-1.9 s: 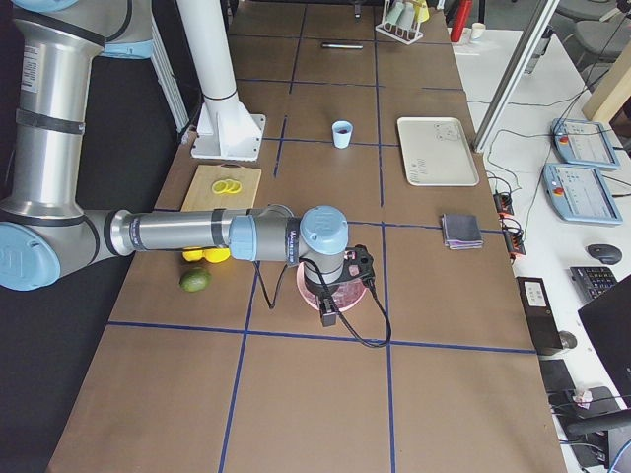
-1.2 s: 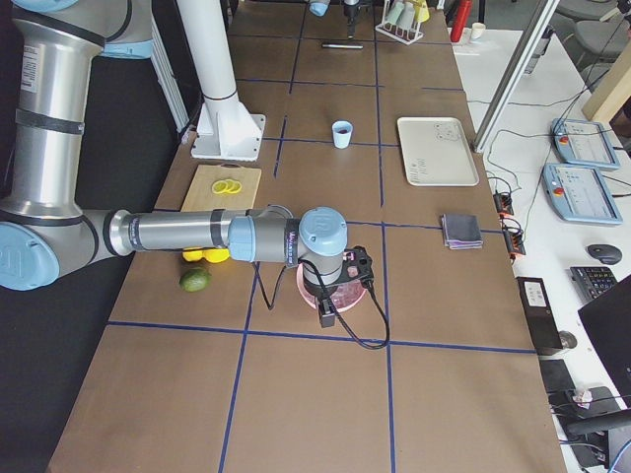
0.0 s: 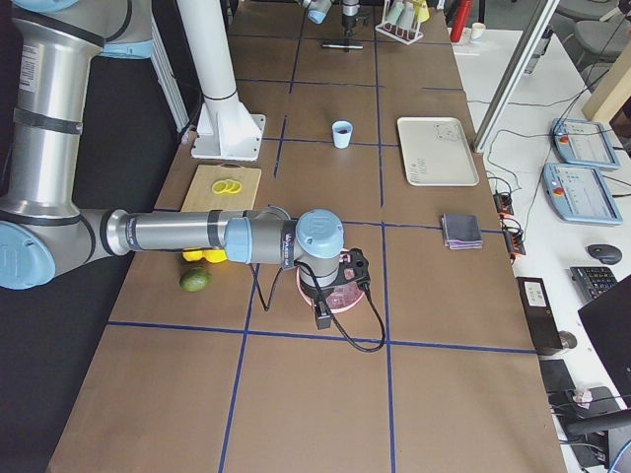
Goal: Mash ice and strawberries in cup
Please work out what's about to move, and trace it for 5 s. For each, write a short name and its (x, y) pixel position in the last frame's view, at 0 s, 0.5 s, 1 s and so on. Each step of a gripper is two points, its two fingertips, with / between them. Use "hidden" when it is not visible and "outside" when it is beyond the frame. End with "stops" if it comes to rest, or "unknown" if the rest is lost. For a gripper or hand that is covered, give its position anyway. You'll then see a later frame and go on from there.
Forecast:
metal muddler with black tip: (342, 45) (354, 47) (367, 48) (367, 56) (357, 72) (347, 88) (347, 86) (346, 93) (345, 104) stops
robot's left gripper: (347, 47)/(346, 53) (351, 50)/(350, 53) (368, 51)/(366, 53) (387, 55)/(383, 57) (376, 70)/(371, 70) (356, 87)/(349, 88) (354, 80)/(347, 81) (354, 90)/(347, 92) (352, 100)/(345, 102) (346, 109)/(340, 112) (346, 109)/(339, 111)

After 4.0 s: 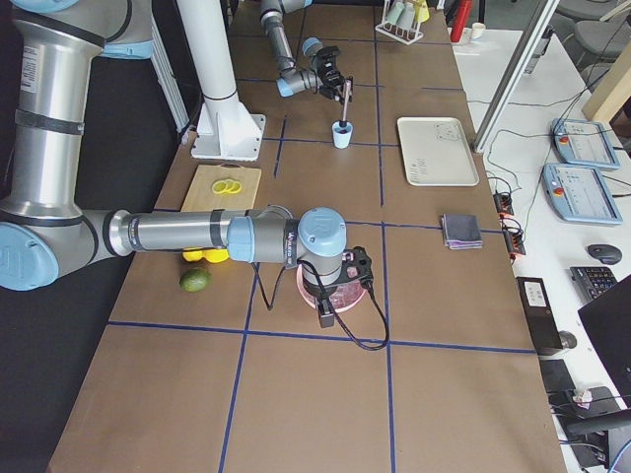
metal muddler with black tip: (345, 104) (345, 104) (344, 104) (347, 96) (353, 80) (359, 65) (370, 52) (376, 38) (371, 22) (365, 18) (358, 29)
robot's left gripper: (352, 100)/(345, 103) (346, 109)/(340, 112) (346, 109)/(339, 111) (356, 87)/(349, 90) (359, 71)/(352, 75) (369, 65)/(362, 70) (377, 58)/(372, 62) (392, 37)/(388, 40) (385, 16)/(384, 20) (370, 17)/(369, 20) (364, 28)/(364, 31)

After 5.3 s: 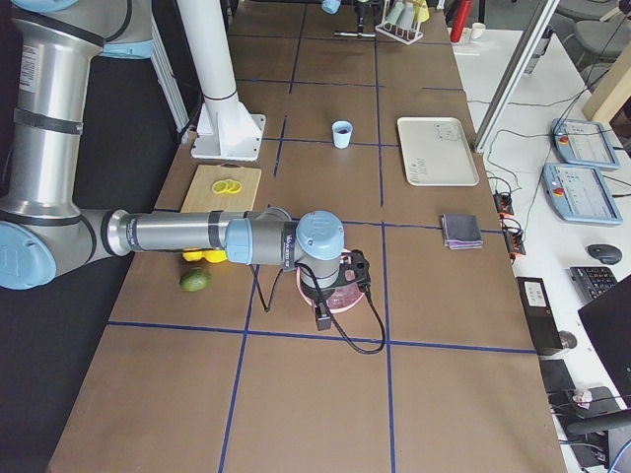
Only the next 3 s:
metal muddler with black tip: (355, 34) (352, 39) (349, 44) stops
robot's left gripper: (359, 37)/(359, 39) (354, 43)/(353, 47) (354, 41)/(353, 49) (358, 30)/(355, 39) outside/(357, 7) outside outside

